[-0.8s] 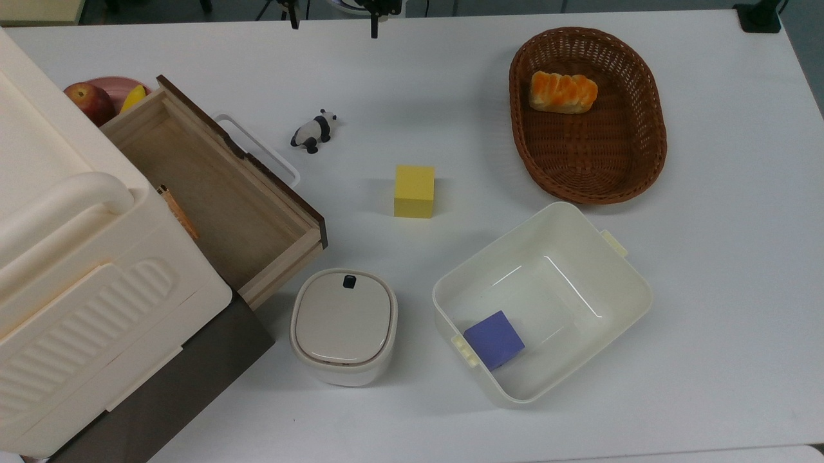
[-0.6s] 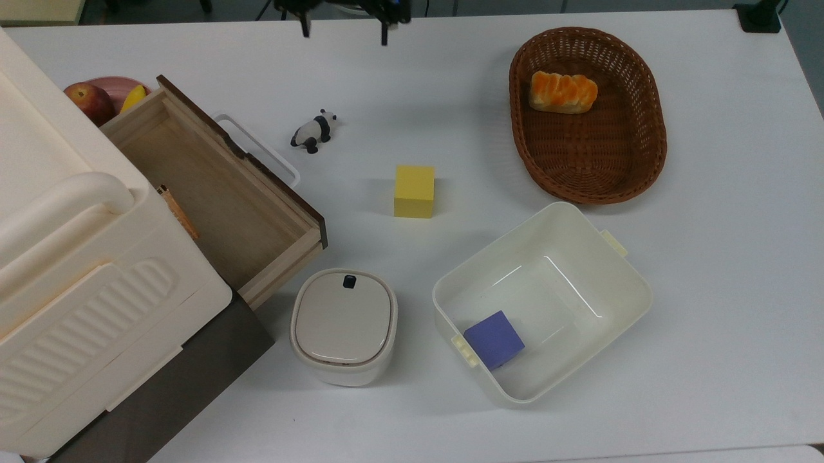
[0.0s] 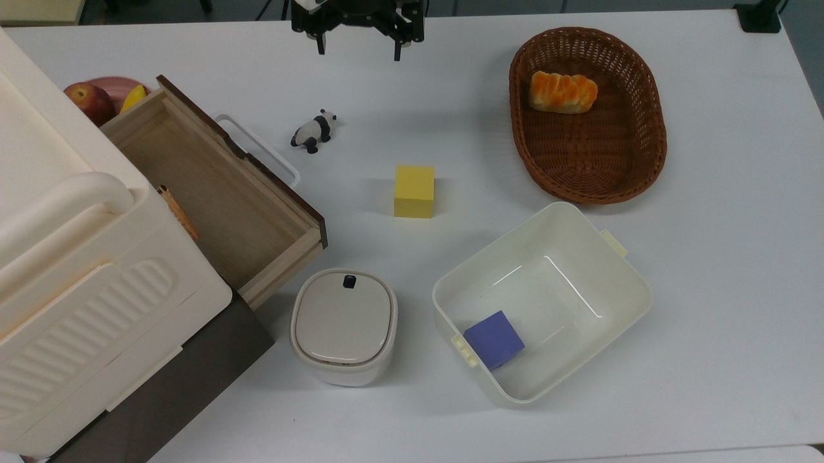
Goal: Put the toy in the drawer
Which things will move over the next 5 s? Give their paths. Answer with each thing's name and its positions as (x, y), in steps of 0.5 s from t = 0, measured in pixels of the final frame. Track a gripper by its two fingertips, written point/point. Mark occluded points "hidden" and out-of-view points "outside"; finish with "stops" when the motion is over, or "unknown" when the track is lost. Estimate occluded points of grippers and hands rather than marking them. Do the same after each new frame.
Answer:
black and white panda toy: (314, 131) (314, 131) (314, 131) (314, 131) (314, 131) (314, 131) (313, 131) (311, 132) (323, 142) (342, 150) (277, 140)
gripper: (325, 48)/(394, 53) (325, 39)/(393, 45) (313, 44)/(379, 51) (299, 57)/(350, 81) (308, 89)/(352, 116) (299, 113)/(340, 141) (292, 115)/(333, 142) (297, 129)/(316, 140) (297, 142)/(318, 154) (338, 150)/(363, 160) (271, 136)/(296, 148)

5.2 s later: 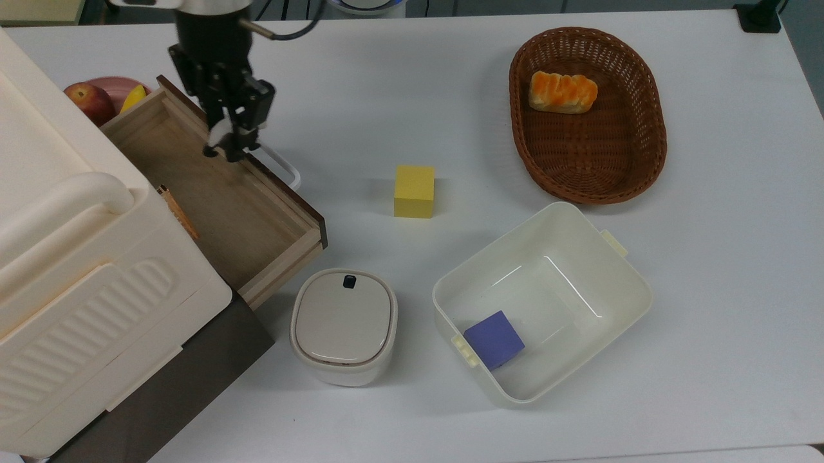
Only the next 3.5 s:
black and white panda toy: (229, 134) (190, 157) (189, 175) (186, 181) (181, 182) (187, 185) stops
gripper: (221, 131)/(244, 145) (179, 154)/(199, 169) (178, 172)/(198, 187) (177, 179)/(196, 193) (162, 177)/(181, 192) (157, 168)/(197, 199) (196, 168)/(250, 197) (288, 81)/(358, 97)

